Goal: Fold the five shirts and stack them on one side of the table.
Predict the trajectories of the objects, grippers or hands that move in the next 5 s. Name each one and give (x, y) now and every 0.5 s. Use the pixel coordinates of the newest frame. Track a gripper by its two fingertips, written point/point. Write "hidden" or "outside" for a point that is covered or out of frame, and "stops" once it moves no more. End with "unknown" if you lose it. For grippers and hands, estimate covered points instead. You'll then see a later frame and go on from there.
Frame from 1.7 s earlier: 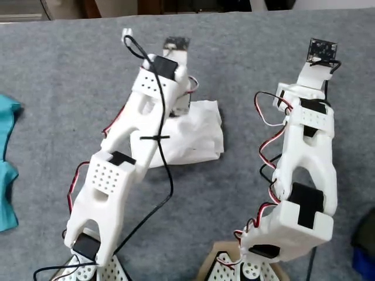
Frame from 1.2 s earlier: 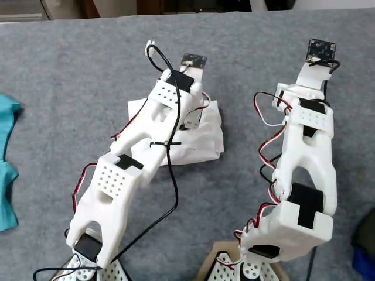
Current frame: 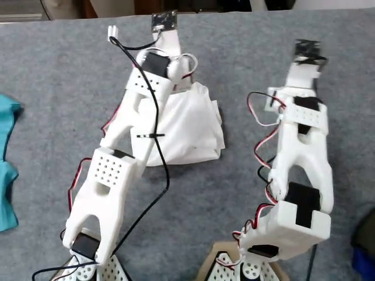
left gripper: (166, 91)/(178, 93) (130, 105)/(141, 106) (129, 111)/(137, 111) (130, 109)/(137, 109) (126, 102)/(134, 102) (124, 97)/(134, 98) (128, 98)/(140, 98) (132, 99)/(146, 99) (125, 153)/(142, 155) (126, 161)/(135, 162) (120, 133)/(131, 135)
right gripper: (279, 119)/(293, 121) (221, 141)/(233, 134) (204, 140)/(212, 135) (220, 136)/(226, 132) (210, 119)/(218, 115) (201, 106)/(211, 101) (208, 102)/(217, 97) (215, 98)/(223, 94) (208, 118)/(218, 114) (212, 149)/(221, 149) (214, 132)/(223, 130)

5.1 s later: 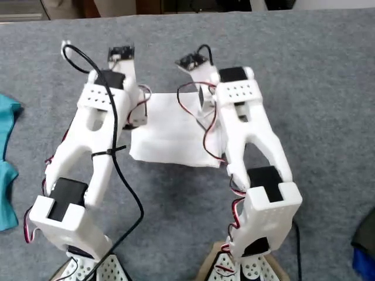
left gripper: (119, 126)/(130, 128) (131, 113)/(144, 113) (135, 108)/(141, 109) (135, 96)/(146, 96) (112, 115)/(127, 116) (94, 129)/(113, 130) (89, 136)/(109, 136) (86, 134)/(106, 134) (82, 130)/(104, 130) (83, 138)/(103, 138) (84, 144)/(103, 144)
right gripper: (214, 126)/(224, 124) (212, 114)/(222, 110) (214, 109)/(221, 107) (218, 113)/(229, 111) (219, 138)/(232, 137) (208, 145)/(227, 143) (204, 147)/(223, 144) (210, 146)/(224, 144) (219, 145)/(226, 144) (207, 139)/(222, 138) (199, 135)/(219, 133)

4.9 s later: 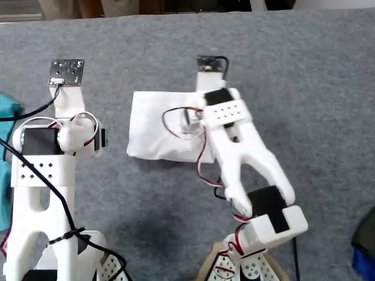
white folded shirt: (173, 126) (173, 126) (173, 126) (174, 126) (176, 125) (183, 117) (192, 106) (195, 103) stops
left gripper: (84, 144)/(103, 144) (84, 144)/(103, 144) (84, 144)/(103, 144) (84, 144)/(103, 144) (84, 144)/(103, 144) (84, 144)/(103, 144) (84, 144)/(104, 144) (84, 144)/(104, 144) (84, 148)/(104, 148) (85, 150)/(105, 150) (85, 152)/(105, 152)
right gripper: (199, 133)/(219, 132) (199, 139)/(219, 138) (198, 145)/(218, 143) (200, 147)/(216, 147) (204, 145)/(216, 145) (214, 124)/(227, 123) (227, 105)/(239, 103) (231, 102)/(244, 100) (232, 95)/(246, 99) (232, 95)/(246, 104) (225, 99)/(236, 107)

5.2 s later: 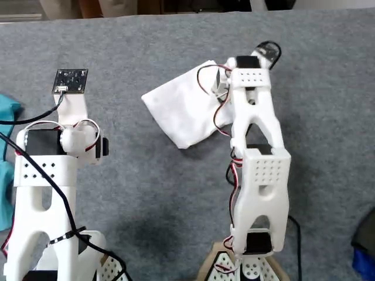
white folded shirt: (194, 104) (201, 102) (208, 100) (215, 98) (272, 127) (328, 155) (374, 179) hidden hidden hidden hidden
right gripper: (221, 100)/(230, 107) (229, 97)/(237, 103) (236, 93)/(244, 99) (244, 90)/(250, 95) (289, 128)/(294, 133) (334, 165)/(339, 170) (370, 196)/(374, 200) outside outside outside outside

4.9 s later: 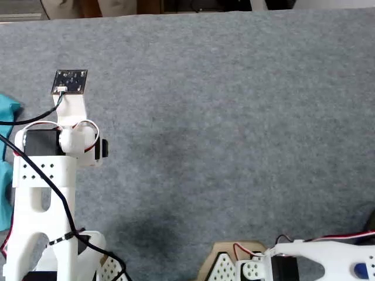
teal printed T-shirt: (2, 162) (2, 162) (2, 162) (2, 162) (2, 162) (2, 162) (3, 161) (16, 153) (75, 140) (121, 151) (139, 156)
left gripper: (85, 155)/(105, 155) (85, 155)/(105, 155) (76, 151)/(96, 149) outside outside outside outside (27, 126)/(33, 124) (137, 112)/(147, 114) (174, 109)/(195, 114) (100, 110)/(124, 103)
right gripper: outside outside outside (322, 118)/(334, 124) (239, 111)/(253, 111) (211, 109)/(225, 106) (213, 108)/(227, 105) (231, 106)/(245, 106) (264, 110)/(281, 113) (292, 119)/(319, 124) (245, 116)/(271, 117)

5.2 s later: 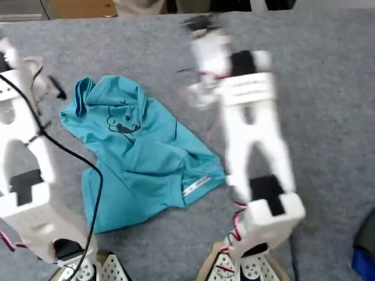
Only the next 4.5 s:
teal printed T-shirt: (139, 156) (139, 156) (143, 152) (162, 150) (175, 149) (175, 150) (175, 151) (175, 154) stops
left gripper: (40, 112)/(63, 97) (69, 121)/(79, 119) (79, 124)/(84, 122) (88, 123)/(92, 121) (110, 106)/(122, 102) (145, 85)/(164, 78) (159, 95)/(171, 92) (148, 107)/(156, 107) (137, 109)/(144, 110) (135, 109)/(142, 109)
right gripper: (206, 112)/(229, 109) (145, 147)/(168, 129) (179, 130)/(189, 124) (230, 123)/(237, 122) (263, 121)/(270, 122) (263, 121)/(270, 122) (264, 119)/(272, 120) (265, 114)/(279, 116) (239, 103)/(257, 104) (226, 104)/(246, 105)

